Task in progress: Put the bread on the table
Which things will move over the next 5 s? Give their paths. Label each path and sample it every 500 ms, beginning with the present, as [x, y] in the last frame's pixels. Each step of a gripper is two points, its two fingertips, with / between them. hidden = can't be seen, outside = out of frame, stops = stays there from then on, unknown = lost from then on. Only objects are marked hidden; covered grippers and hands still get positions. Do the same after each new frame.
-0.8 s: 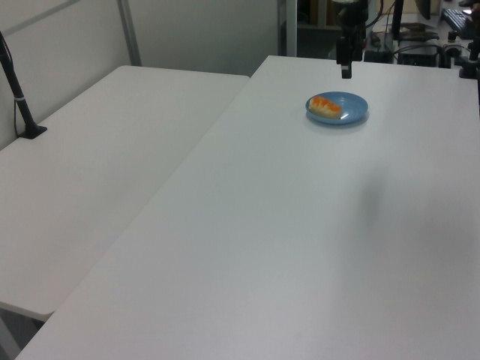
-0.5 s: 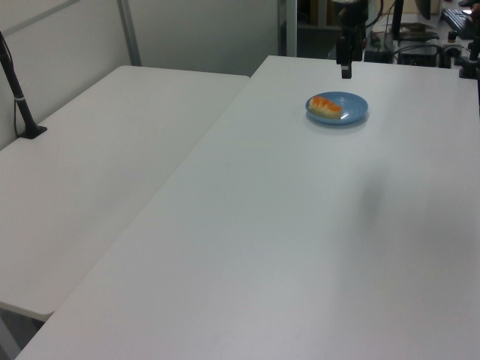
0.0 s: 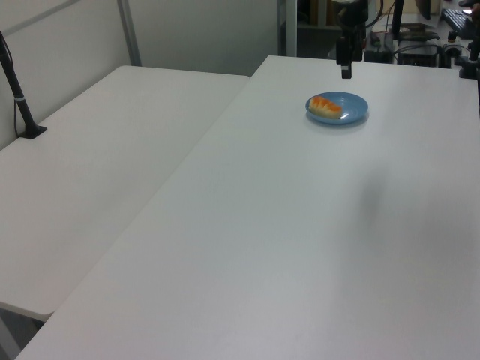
golden bread loaf: [325, 107] [325, 107] [325, 107] [325, 107] [325, 108] [328, 107] [341, 106] stops
gripper: [358, 62]/[348, 78] [357, 61]/[346, 77] [345, 54]/[331, 68] [340, 76]/[325, 90] [332, 94]/[319, 107] [333, 101]/[325, 108] [346, 85]/[342, 90] [377, 80]/[373, 86] [368, 85]/[348, 93] [356, 101]/[334, 108] [346, 107]/[332, 111]

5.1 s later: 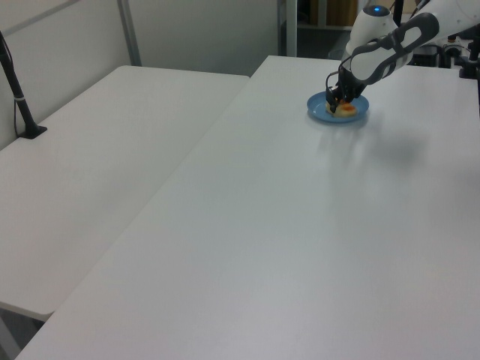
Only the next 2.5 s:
golden bread loaf: [341, 108] [356, 100] [389, 106] [410, 110] [413, 113] [413, 113]
gripper: [344, 108]/[333, 111] [353, 103]/[347, 105] [389, 104]/[387, 106] [409, 112]/[408, 115] [401, 88]/[395, 100] [369, 67]/[358, 80]

